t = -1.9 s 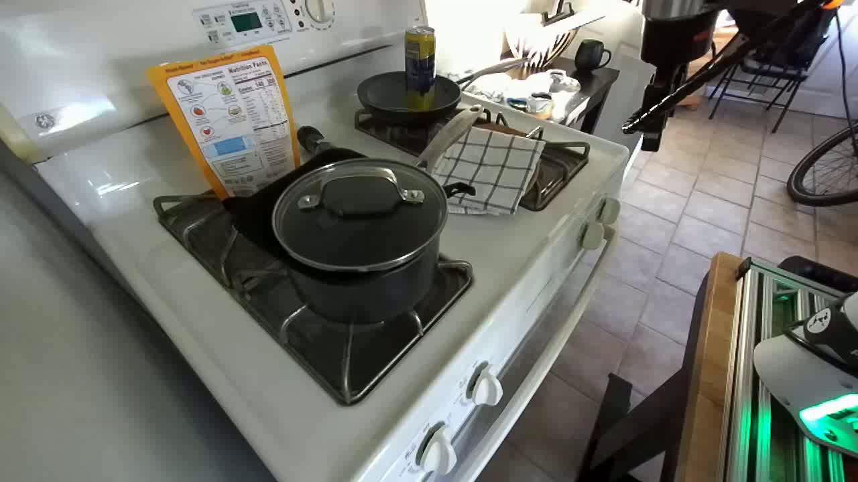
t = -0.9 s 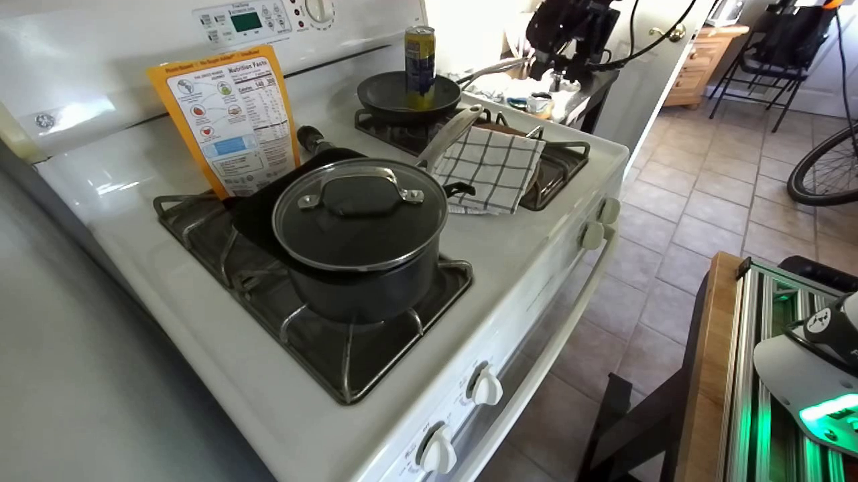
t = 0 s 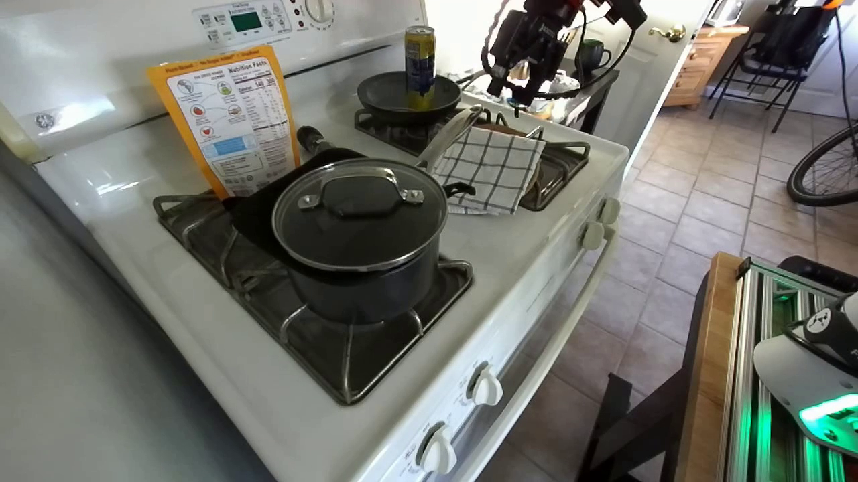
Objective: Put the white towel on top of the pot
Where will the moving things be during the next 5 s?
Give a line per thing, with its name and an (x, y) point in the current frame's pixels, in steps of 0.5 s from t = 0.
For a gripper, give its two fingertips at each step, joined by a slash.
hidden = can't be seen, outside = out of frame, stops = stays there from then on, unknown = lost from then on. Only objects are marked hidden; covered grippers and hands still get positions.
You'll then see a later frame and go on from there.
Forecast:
dark pot with glass lid: (363, 236) (363, 236) (363, 236) (363, 236) (363, 236) (363, 236) (363, 236) (363, 236) (362, 237) (351, 244) (341, 246)
black square pan: (318, 212) (318, 212) (318, 212) (318, 212) (318, 212) (318, 212) (318, 212) (318, 212) (317, 212) (310, 218) (301, 222)
gripper: (523, 105)/(495, 98) (508, 113)/(485, 111) (496, 126)/(478, 126) (497, 137)/(480, 138) (483, 145)/(474, 144) (478, 146)/(478, 146) (485, 140)/(484, 141) (488, 134)/(478, 135) (493, 131)/(476, 136) (491, 135)/(474, 140) (489, 147)/(476, 156)

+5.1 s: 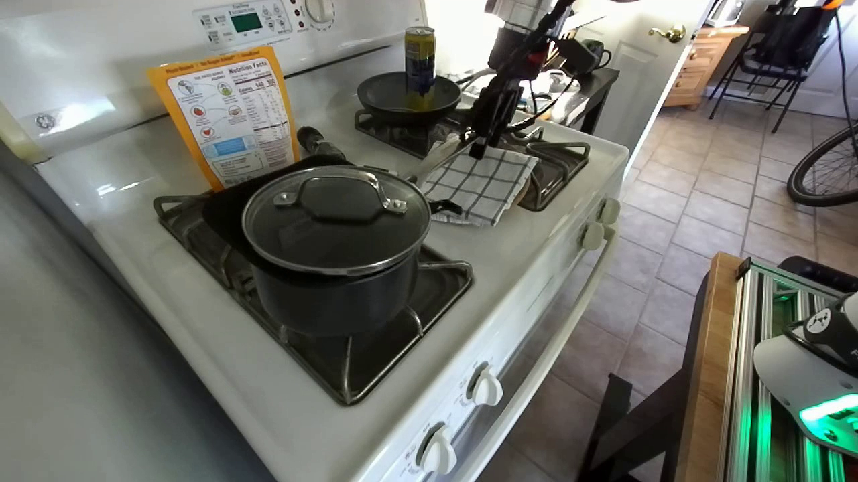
white checkered towel: (477, 181) (476, 181) (475, 170) (478, 112) (445, 44) (397, 3) (355, 8) (314, 28) (240, 94) (260, 168) (303, 185)
dark pot with glass lid: (339, 246) (323, 253) stops
gripper: (489, 149)/(477, 158) (487, 152)/(482, 157) (484, 148)/(482, 149) (492, 76)/(490, 77) outside outside outside outside outside (232, 71)/(227, 68) (301, 105)/(297, 104)

